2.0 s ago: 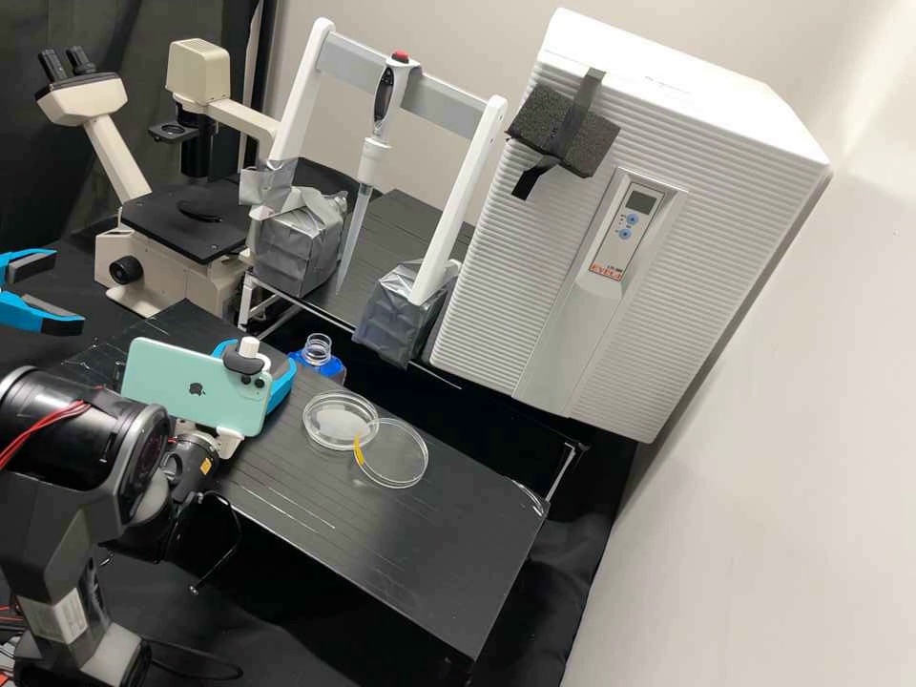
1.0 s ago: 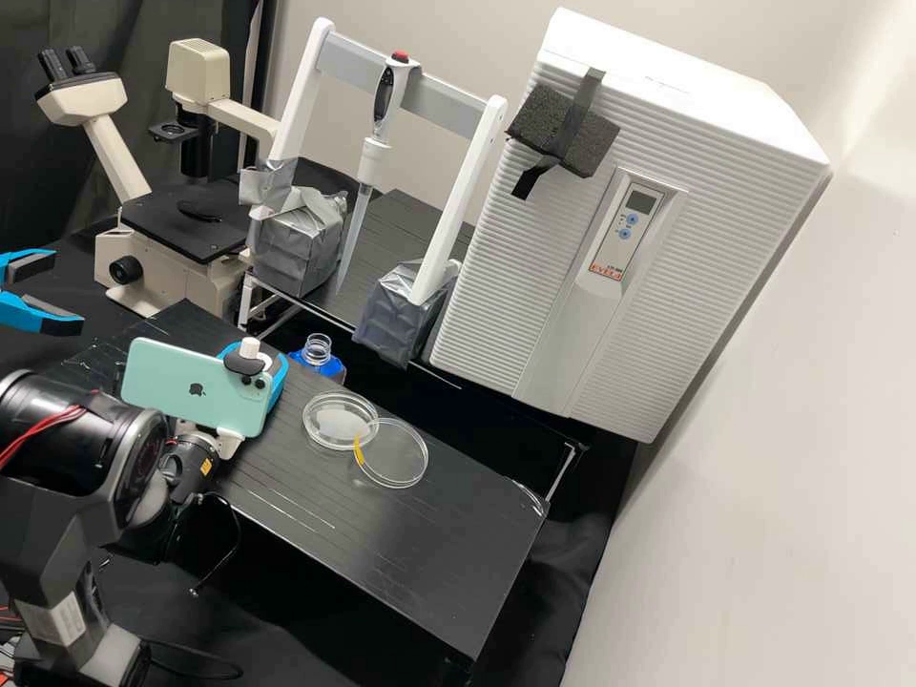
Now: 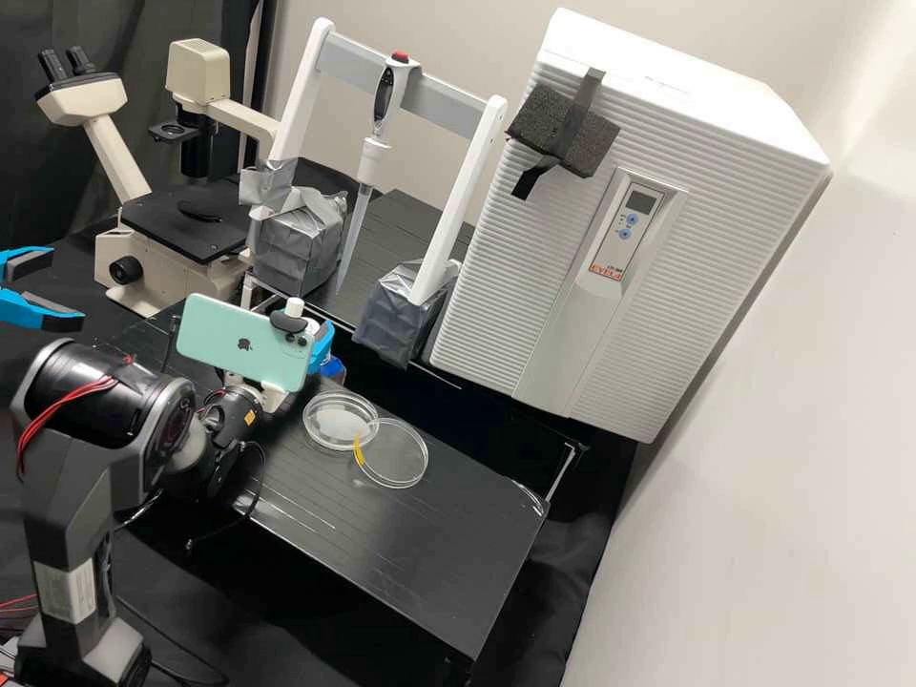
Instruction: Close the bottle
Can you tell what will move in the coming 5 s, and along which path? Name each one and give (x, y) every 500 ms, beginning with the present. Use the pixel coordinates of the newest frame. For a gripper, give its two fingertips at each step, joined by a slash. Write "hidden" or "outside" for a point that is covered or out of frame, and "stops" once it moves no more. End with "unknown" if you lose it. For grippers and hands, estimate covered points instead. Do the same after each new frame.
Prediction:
white bottle cap: (308, 331) (320, 327) (322, 328) (327, 330) (330, 325) (329, 330) stops
robot's right gripper: (327, 324)/(295, 311) (342, 320)/(311, 307) (349, 325)/(319, 312) (352, 319)/(321, 306) (352, 327)/(321, 314) stops

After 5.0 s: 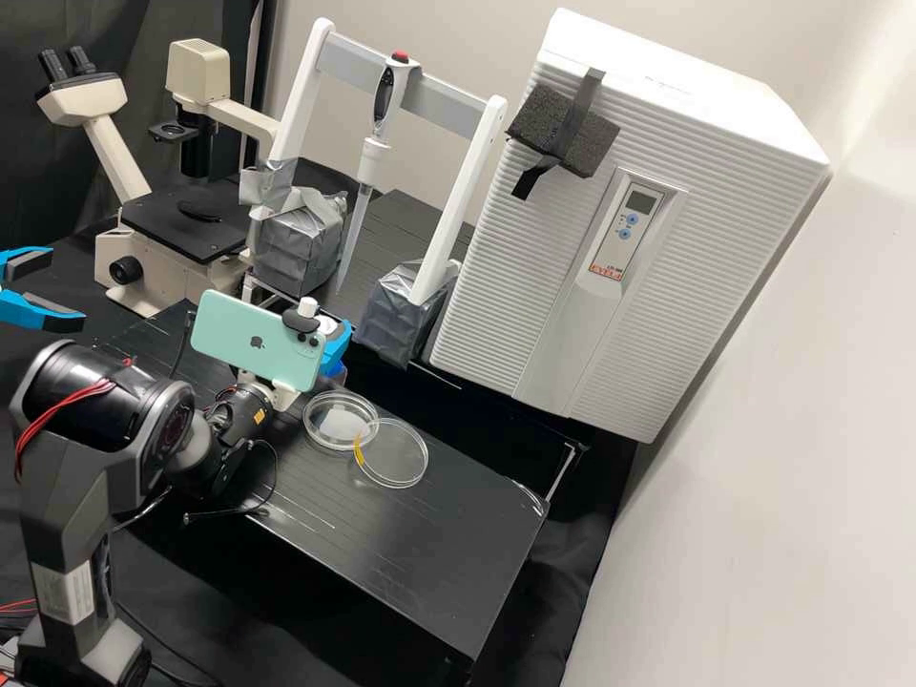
robot's right gripper: (344, 323)/(313, 310) (341, 328)/(309, 315) (345, 327)/(314, 314) (346, 327)/(315, 314) (338, 324)/(307, 312) (336, 332)/(304, 320) (338, 326)/(307, 313) (344, 331)/(313, 318) (327, 334)/(295, 321) (339, 334)/(308, 321) (351, 338)/(320, 324)

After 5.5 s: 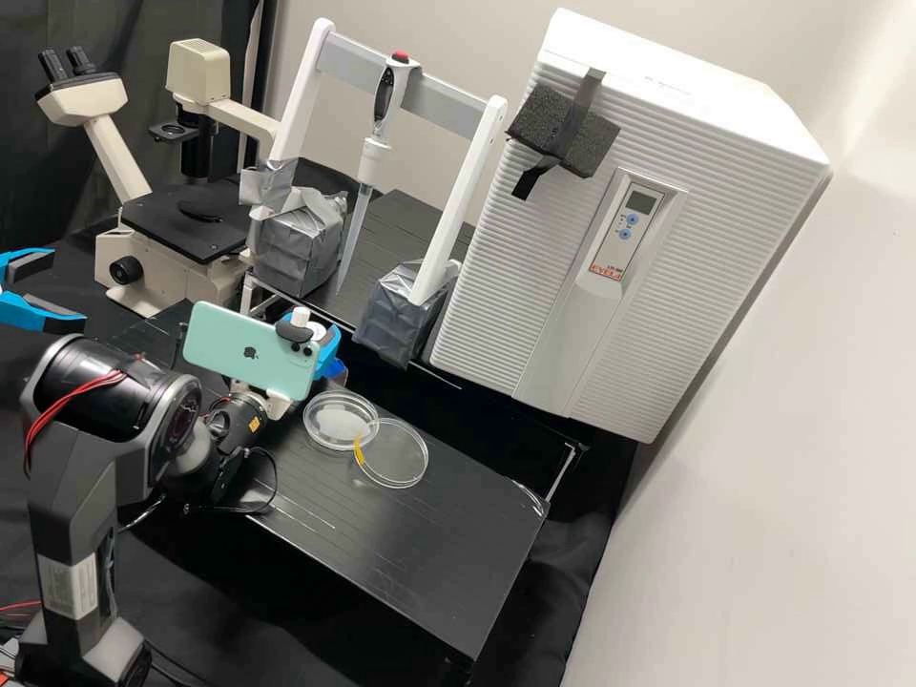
robot's right gripper: (333, 333)/(302, 320) (336, 336)/(305, 323) (344, 336)/(313, 322) (350, 339)/(319, 324) (336, 332)/(305, 318) (342, 328)/(311, 315) (344, 332)/(313, 320) (351, 327)/(320, 315) (333, 325)/(301, 314) (344, 328)/(313, 316) (347, 328)/(316, 317)

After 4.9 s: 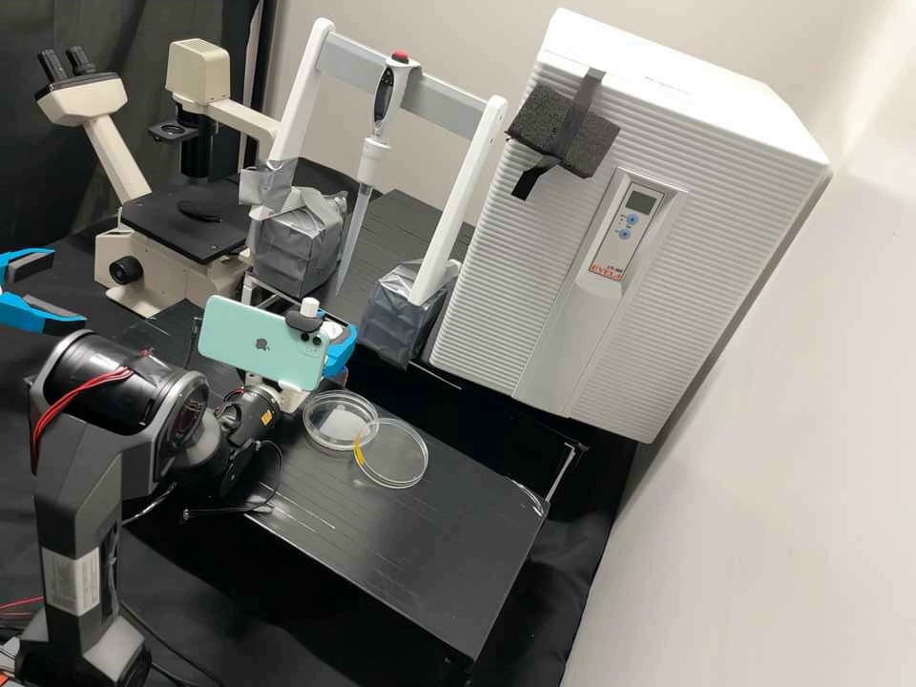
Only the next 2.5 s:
robot's right gripper: (351, 327)/(320, 315) (334, 325)/(302, 314) (343, 328)/(312, 316) (346, 329)/(315, 317) (348, 328)/(317, 316) (382, 352)/(268, 308)

